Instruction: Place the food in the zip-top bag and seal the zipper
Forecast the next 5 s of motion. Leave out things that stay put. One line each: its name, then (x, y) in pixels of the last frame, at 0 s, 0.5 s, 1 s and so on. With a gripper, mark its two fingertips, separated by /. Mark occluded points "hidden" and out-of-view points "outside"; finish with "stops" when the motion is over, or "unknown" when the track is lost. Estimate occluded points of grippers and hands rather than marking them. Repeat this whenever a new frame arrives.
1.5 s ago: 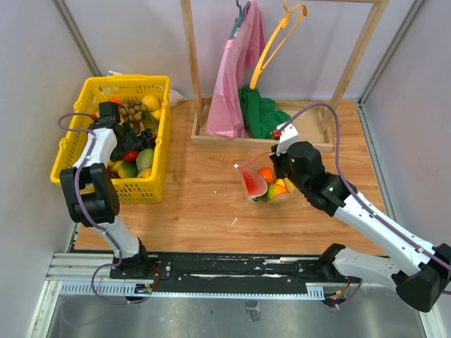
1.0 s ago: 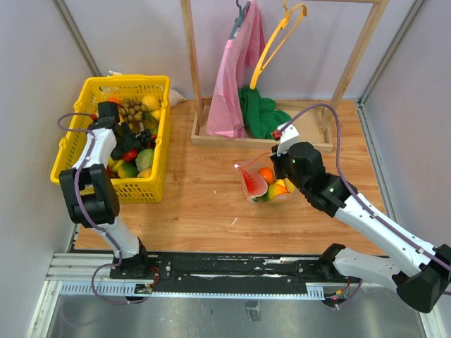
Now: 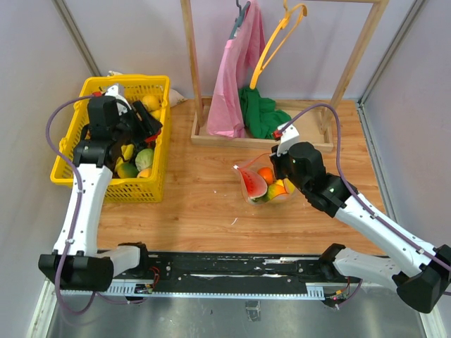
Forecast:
red toy tomato: (152, 134) (191, 150) (230, 167) (256, 176) (259, 176) (263, 175) stops
robot's left gripper: (147, 130)/(161, 124) (198, 141)/(211, 144) (241, 158)/(252, 171) (257, 166)/(264, 183) (258, 162)/(265, 179) (254, 161)/(265, 182) (246, 152)/(263, 171) (210, 137)/(237, 149) (151, 128)/(181, 126) (112, 134)/(139, 122) (116, 148)/(138, 135)

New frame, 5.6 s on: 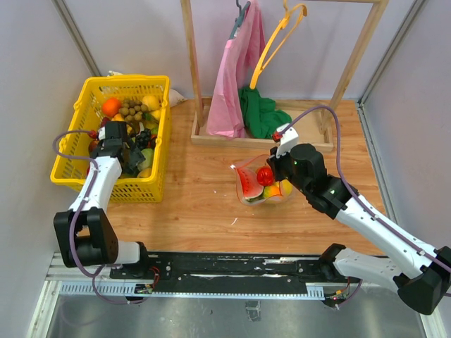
green and orange toy mango: (128, 171) (128, 171) (128, 170) (129, 168) (131, 149) (152, 136) (195, 145) (235, 165) (255, 177) (254, 171) (256, 168)
robot's left gripper: (120, 173)/(137, 161) (118, 175)/(135, 162) (121, 175)/(135, 165) (119, 170)/(133, 160) (118, 149)/(132, 139) (141, 134)/(157, 128) (186, 135)/(200, 137) (234, 157)/(246, 167) (249, 170)/(262, 181) (243, 163)/(258, 171) (243, 164)/(262, 172)

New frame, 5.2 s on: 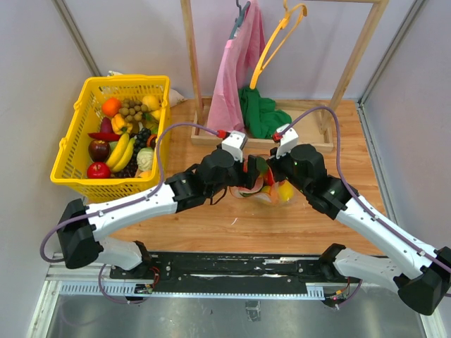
green and orange toy mango: (257, 167) (255, 167) (252, 168) (252, 165) (253, 160) (253, 161) (254, 168) (254, 174) stops
robot's left gripper: (241, 164)/(260, 171) (233, 181)/(248, 182) (239, 192)/(239, 192) (241, 165)/(241, 165) (236, 170)/(236, 170) (237, 172)/(239, 172) (214, 152)/(230, 153) (154, 135)/(178, 129) (117, 146)/(140, 134) (129, 159)/(149, 147) (139, 161)/(155, 151)
robot's right gripper: (268, 160)/(268, 160) (268, 160)/(268, 160) (267, 160)/(268, 160) (274, 155)/(274, 155) (279, 156)/(280, 156) (281, 158)/(282, 158) (278, 158)/(278, 158) (277, 158)/(277, 158) (275, 159)/(275, 159) stops

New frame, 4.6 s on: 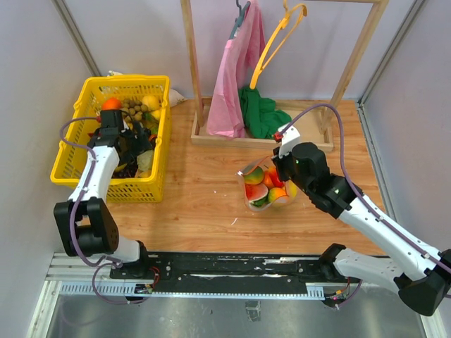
pale green toy cabbage: (146, 160) (146, 161) (146, 161) (143, 164) (136, 151) (146, 134) (178, 144) (215, 162) (253, 180) (258, 179) (257, 175)
robot's left gripper: (131, 159)/(150, 148) (139, 161)/(155, 151) (142, 164)/(159, 153) (137, 165)/(154, 155) (126, 153)/(141, 144) (128, 129)/(145, 122) (177, 131)/(193, 131) (226, 155)/(239, 166) (251, 173)/(263, 186) (250, 174)/(265, 183) (251, 171)/(271, 180)

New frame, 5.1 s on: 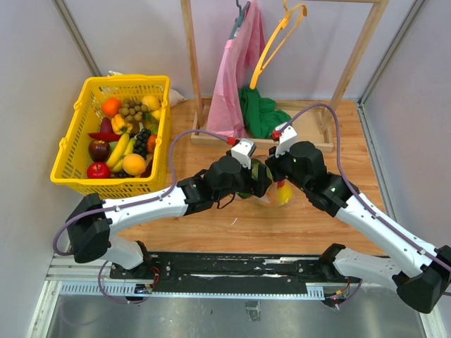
clear zip-top bag with toy fruit: (264, 182) (264, 183) (264, 184) (260, 183) (256, 182) (246, 185) (240, 182) (241, 179) (240, 182) (242, 181) (244, 183)
red toy tomato: (278, 179) (277, 179) (277, 179) (272, 181) (264, 182) (254, 182) (249, 178) (252, 177) (252, 181) (255, 179) (257, 179)
green and orange toy mango: hidden hidden (250, 173) hidden hidden hidden hidden (222, 174) (221, 179) (221, 179) (224, 185)
pale green toy cabbage: (257, 175) (258, 177) (258, 180) (254, 178) (250, 174) (242, 174) (236, 170) (237, 170) (237, 172) (241, 170) (243, 175)
robot's left gripper: (251, 171)/(272, 180) (243, 169)/(266, 178) (228, 179)/(248, 184) (234, 195)/(240, 196) (237, 184)/(237, 184) (227, 174)/(227, 174) (223, 174)/(223, 174) (221, 173)/(221, 173) (208, 160)/(217, 160) (190, 153)/(209, 160) (197, 153)/(213, 169)
robot's right gripper: (266, 161)/(266, 161) (266, 161)/(266, 161) (266, 161)/(266, 161) (265, 161)/(265, 161) (263, 162)/(263, 162) (257, 166)/(259, 165) (258, 164)/(258, 163) (255, 168)/(255, 168) (258, 167)/(258, 167) (266, 163)/(266, 163) (269, 162)/(269, 162)

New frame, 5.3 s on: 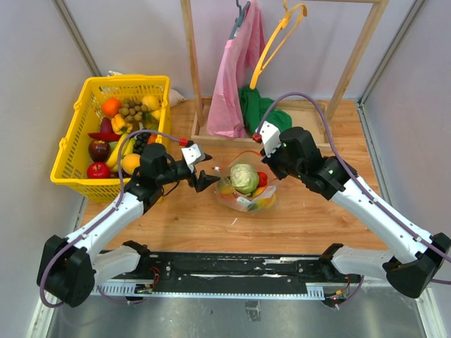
clear zip-top bag with toy fruit: (246, 184) (246, 185) (243, 186) (237, 188) (236, 190) (235, 191) (235, 192) (235, 193) (235, 194) (238, 194) (247, 192)
red toy tomato: (259, 180) (258, 180) (254, 180) (247, 180) (244, 180) (244, 180) (244, 181) hidden hidden hidden hidden
green and orange toy mango: (226, 189) (226, 191) (223, 192) (218, 195) (216, 195) (215, 194) (213, 193) (214, 195) (214, 194) (216, 191) (225, 186)
pale green toy cabbage: (244, 179) (244, 181) (240, 179) (234, 177) (232, 179) (232, 182) (231, 184) (232, 184) (233, 184) (237, 184) (247, 183)
robot's left gripper: (212, 159)/(220, 177) (222, 177)/(223, 180) (219, 177)/(219, 177) (218, 178)/(218, 178) (217, 180)/(217, 180) (216, 180)/(216, 180) (215, 178)/(215, 178) (218, 176)/(219, 182) (219, 179)/(219, 179) (217, 172)/(217, 172) (215, 169)/(215, 169)
robot's right gripper: (268, 162)/(269, 162) (268, 162)/(269, 162) (260, 166)/(269, 156) (224, 179)/(228, 157) (211, 183)/(211, 168) (208, 177)/(208, 175) (217, 176)/(217, 174) (216, 179)/(216, 178) (218, 177)/(219, 175) (232, 173)/(233, 171) (245, 174)/(246, 172)

